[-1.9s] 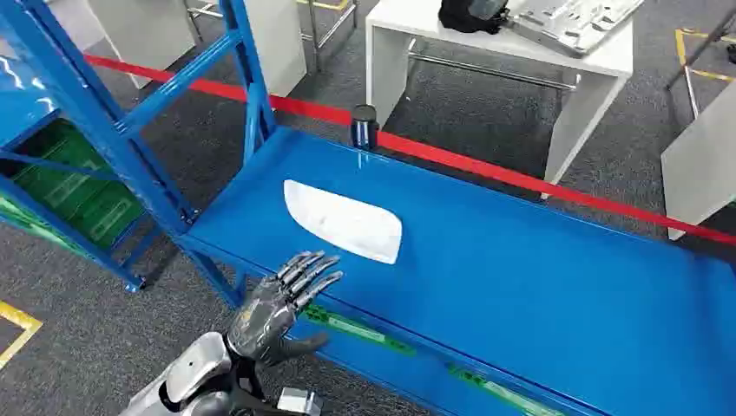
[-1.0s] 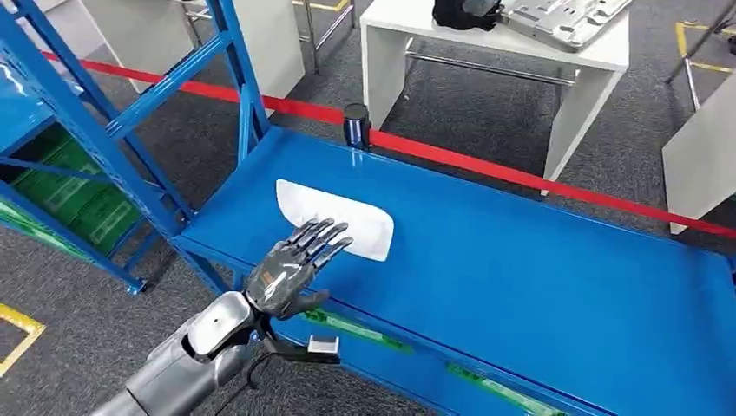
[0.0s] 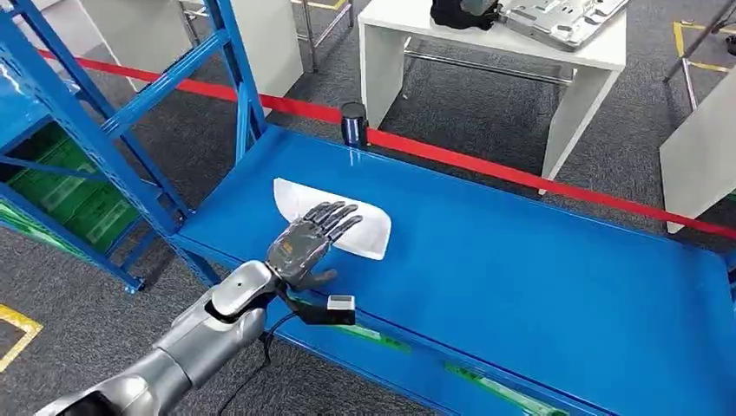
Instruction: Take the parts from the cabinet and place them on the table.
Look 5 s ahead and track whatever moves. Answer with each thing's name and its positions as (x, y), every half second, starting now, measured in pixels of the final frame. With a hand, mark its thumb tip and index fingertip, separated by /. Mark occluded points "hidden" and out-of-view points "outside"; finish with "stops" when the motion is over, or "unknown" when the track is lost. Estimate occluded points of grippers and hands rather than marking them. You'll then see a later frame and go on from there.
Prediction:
white plastic mirror cover: (339, 218) (339, 218) (339, 219) (338, 219) (337, 219) (333, 226) (324, 229) (325, 235) (344, 226) (363, 217) (354, 237)
left robot hand: (337, 272)/(362, 217) (333, 278)/(362, 221) (331, 274)/(355, 228) (328, 268)/(346, 235) (326, 261)/(338, 242) (326, 263)/(332, 253) (329, 264)/(335, 255) (342, 264)/(346, 250) (356, 257)/(356, 243) (370, 251)/(366, 236) (328, 273)/(328, 237)

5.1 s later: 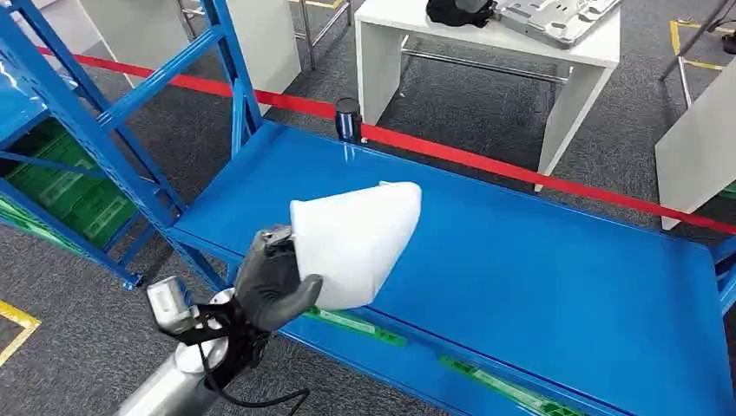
white plastic mirror cover: (351, 242) (339, 288) (345, 299) (347, 300) (346, 301) (350, 299) (352, 300) (354, 301) (355, 302) (351, 301) (348, 299)
left robot hand: (317, 279)/(319, 238) (285, 318)/(296, 277) (290, 325)/(301, 283) (293, 325)/(305, 283) (293, 325)/(304, 284) (297, 323)/(307, 283) (297, 325)/(309, 283) (298, 326)/(310, 283) (298, 328)/(311, 283) (295, 328)/(306, 283) (291, 327)/(303, 282)

